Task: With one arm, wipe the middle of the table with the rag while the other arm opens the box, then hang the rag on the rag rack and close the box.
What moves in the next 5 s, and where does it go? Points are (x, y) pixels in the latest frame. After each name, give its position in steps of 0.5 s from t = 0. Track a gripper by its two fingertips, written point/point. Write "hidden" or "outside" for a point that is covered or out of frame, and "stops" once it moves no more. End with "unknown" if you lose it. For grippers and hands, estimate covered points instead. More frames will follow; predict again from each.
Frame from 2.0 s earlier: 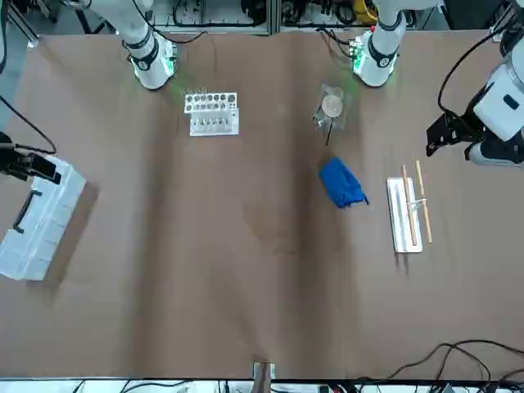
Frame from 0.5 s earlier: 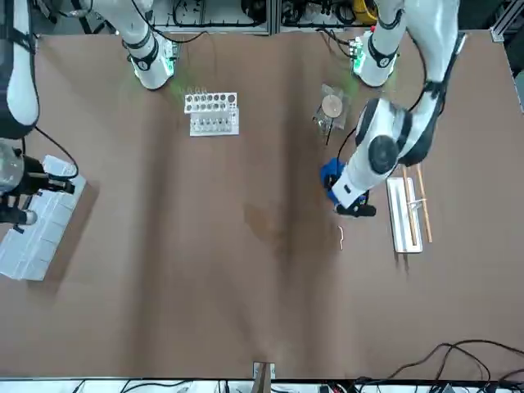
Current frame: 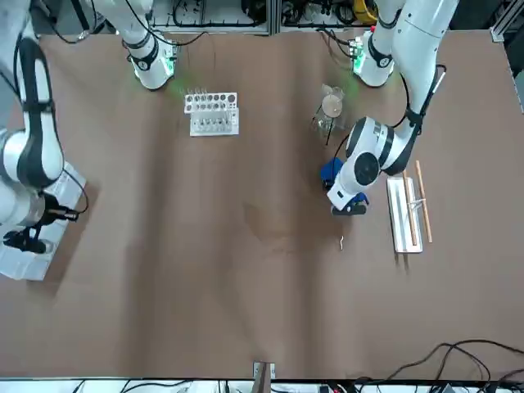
blue rag: (342, 183) (343, 183) (353, 203) (354, 219) (348, 229) (334, 232) (316, 234) (293, 231) (290, 229) (309, 230) (330, 223)
translucent plastic box with black handle: (40, 218) (40, 218) (40, 218) (40, 218) (40, 218) (40, 218) (40, 218) (39, 217) (36, 215) (33, 212) (30, 210)
left gripper: (76, 221)/(78, 213) (67, 232)/(70, 223) (65, 229)/(67, 220) (62, 227)/(64, 217) (59, 225)/(61, 216) (57, 225)/(59, 215) (56, 224)/(57, 215) (50, 222)/(52, 213) (36, 215)/(38, 206) (20, 204)/(22, 195) (9, 192)/(12, 183)
right gripper: (332, 191)/(328, 182) (332, 189)/(329, 184) (345, 210)/(342, 205) (345, 235)/(342, 230) (336, 247)/(333, 242) (318, 241)/(316, 236) (299, 238)/(297, 233) (280, 231)/(279, 226) (279, 228)/(278, 223) (298, 231)/(296, 226) (322, 228)/(319, 223)

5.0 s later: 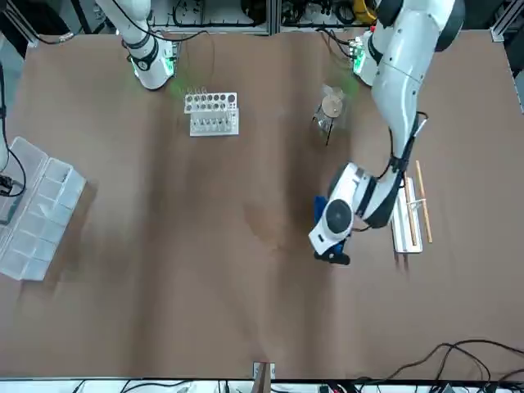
blue rag: (330, 223) (347, 218) (366, 215) (399, 202) (433, 188) (429, 187) (418, 196) (418, 200) (418, 202) stops
left gripper: (9, 192)/(12, 183) (3, 188)/(7, 178) (16, 205)/(20, 197) (28, 208)/(31, 200) (40, 210)/(43, 202) (50, 186)/(52, 177) (53, 179)/(55, 170) (55, 171)/(57, 162) (56, 169)/(58, 160) stops
right gripper: (322, 228)/(319, 223) (338, 226)/(336, 221) (356, 219)/(354, 214) (395, 208)/(393, 203) (434, 197)/(433, 191) (428, 202)/(427, 197) (412, 211)/(410, 206) (413, 214)/(412, 210) (415, 216)/(413, 210) (413, 221)/(411, 211) (414, 231)/(411, 220)

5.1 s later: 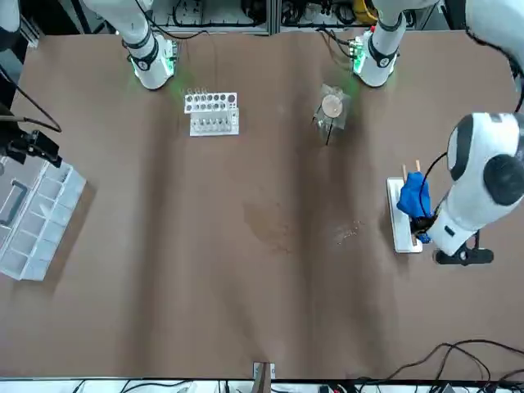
left gripper: (59, 168)/(61, 160) (60, 168)/(62, 160) (60, 168)/(62, 160) (60, 168)/(62, 160) (59, 168)/(62, 160) (59, 169)/(62, 160) (42, 167)/(45, 159) (25, 166)/(28, 158) outside outside outside
right gripper: (414, 233)/(411, 222) (427, 208)/(424, 195) (432, 178)/(429, 167) (431, 173)/(428, 163) (429, 170)/(427, 160) (428, 167)/(426, 157) stops

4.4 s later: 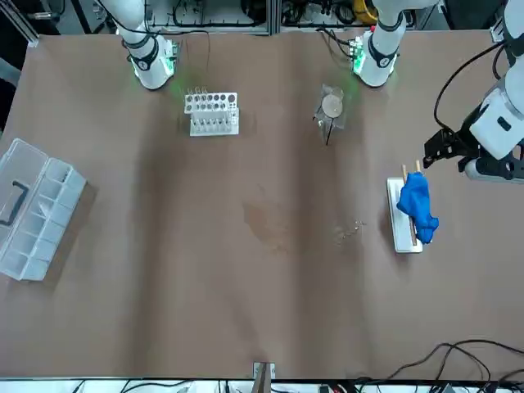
translucent plastic box with black handle: (30, 210) (30, 210) (30, 210) (34, 213) (39, 217) stops
left gripper: outside outside outside outside (14, 224)/(18, 217) (20, 233)/(23, 227) (16, 231)/(19, 225) (11, 229)/(15, 222) (11, 221)/(14, 213) (34, 194)/(37, 185) (46, 182)/(49, 173)

